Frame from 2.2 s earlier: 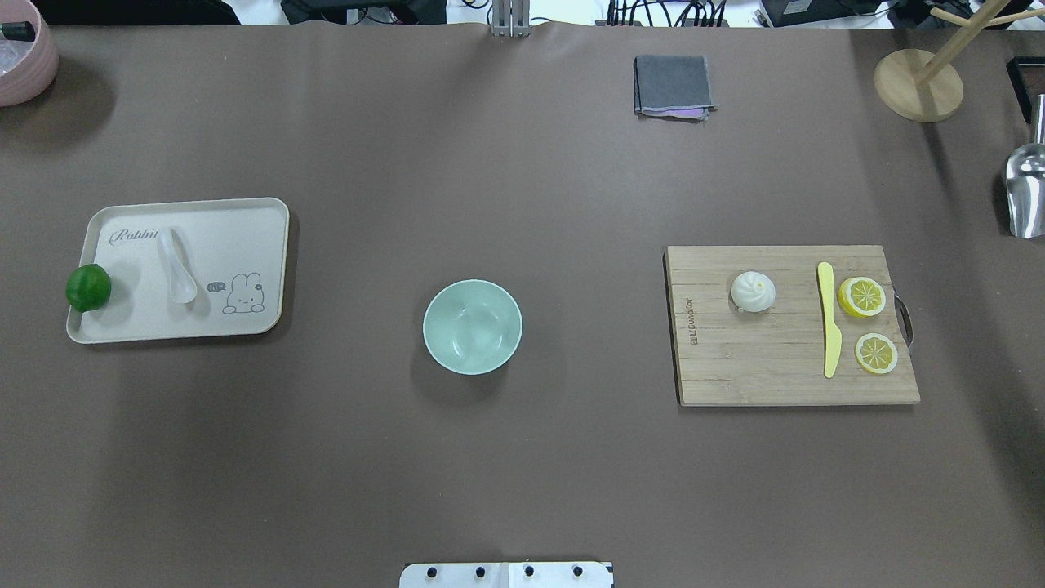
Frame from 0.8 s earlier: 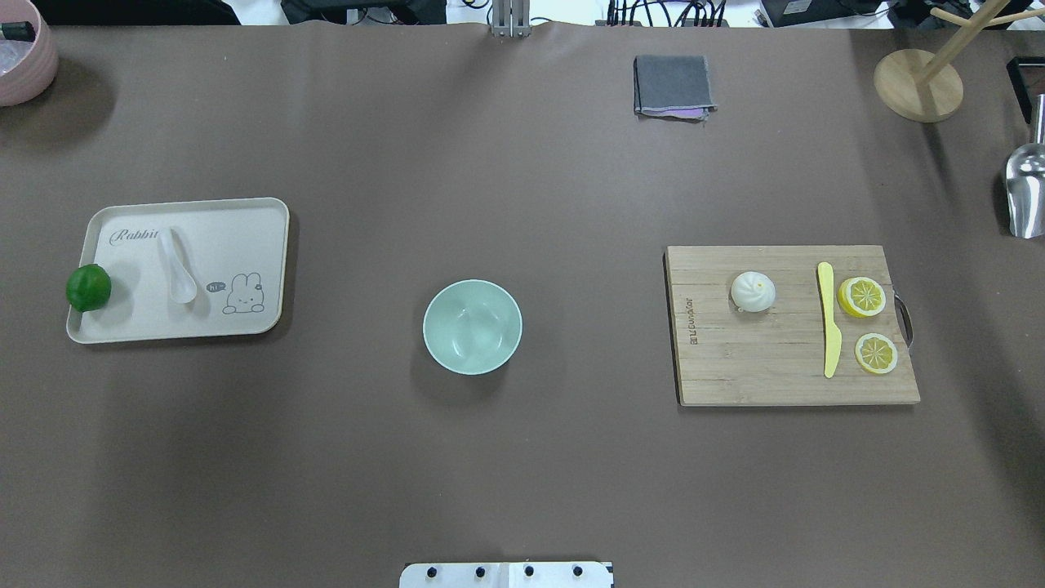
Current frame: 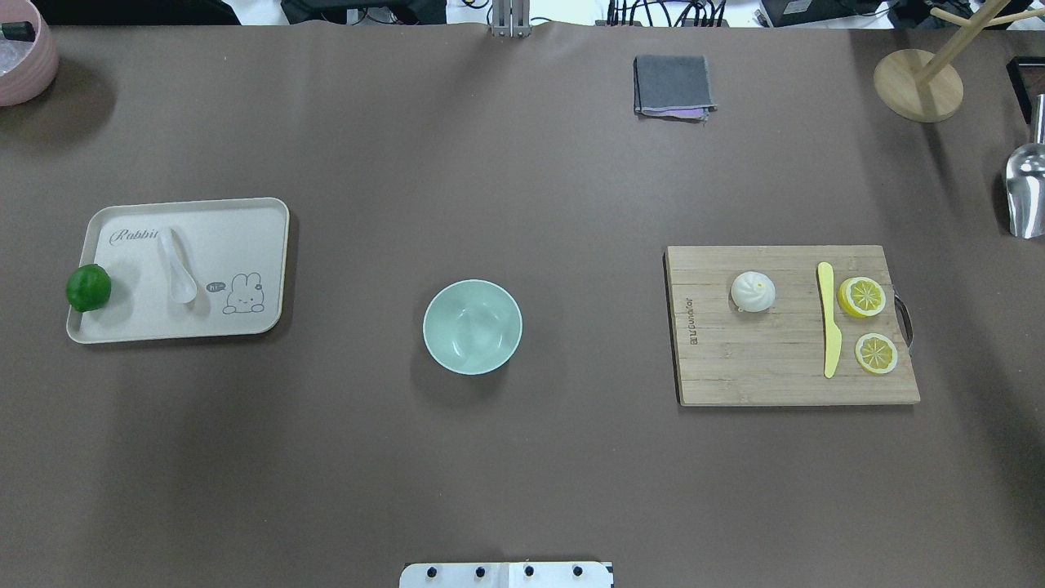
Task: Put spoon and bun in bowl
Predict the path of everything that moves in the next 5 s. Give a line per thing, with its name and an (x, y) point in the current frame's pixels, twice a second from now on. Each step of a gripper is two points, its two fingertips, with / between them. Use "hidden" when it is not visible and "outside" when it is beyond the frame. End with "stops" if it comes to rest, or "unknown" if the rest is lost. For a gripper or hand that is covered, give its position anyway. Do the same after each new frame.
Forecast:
white ceramic spoon: (178, 268) (178, 268) (178, 268) (178, 268) (178, 268) (178, 268) (178, 268) (179, 268) (181, 269) (183, 269) (283, 240)
white steamed bun: (753, 292) (753, 292) (753, 292) (753, 292) (753, 292) (753, 292) (750, 286) (744, 270) (735, 251) (726, 232) (696, 236)
robot's left gripper: outside outside outside (77, 173)/(140, 179) (151, 192)/(211, 196) (161, 199)/(220, 203) (156, 218)/(213, 223) (143, 237)/(194, 241) (144, 249)/(181, 252) (181, 249)/(189, 249) (277, 217)/(281, 217)
robot's right gripper: outside (1016, 244)/outside (905, 246)/(957, 235) (803, 260)/(858, 251) (753, 289)/(803, 278) (733, 292)/(770, 283) (742, 281)/(754, 278) (748, 250)/(757, 248) (738, 236)/(744, 235) (728, 231)/(733, 230) (696, 236)/(702, 236)

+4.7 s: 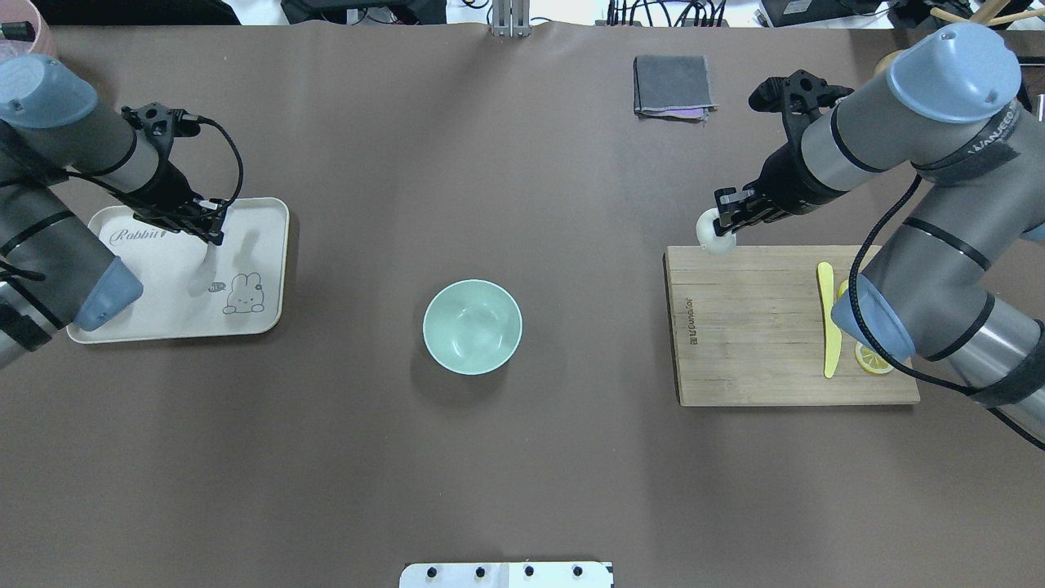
white ceramic spoon: (206, 261) (331, 241) (450, 283) (458, 294) (466, 305) (472, 312) stops
white steamed bun: (715, 230) (684, 240) (655, 247) (592, 282) (530, 316) (487, 340) stops
robot's left gripper: (211, 238)/(215, 239) (343, 219)/(347, 219) (462, 267)/(466, 267) (420, 246)/(460, 243) (260, 179)/(314, 180) (238, 172)/(291, 174) (187, 163)/(242, 165) (5, 163)/(61, 175) outside outside outside
robot's right gripper: (715, 231)/(721, 230) (683, 240)/(689, 240) (649, 245)/(655, 245) (587, 272)/(593, 272) (512, 310)/(519, 311) (475, 314)/(507, 320) (578, 259)/(639, 269) (789, 212)/(845, 207) (985, 213)/(1035, 196) outside outside

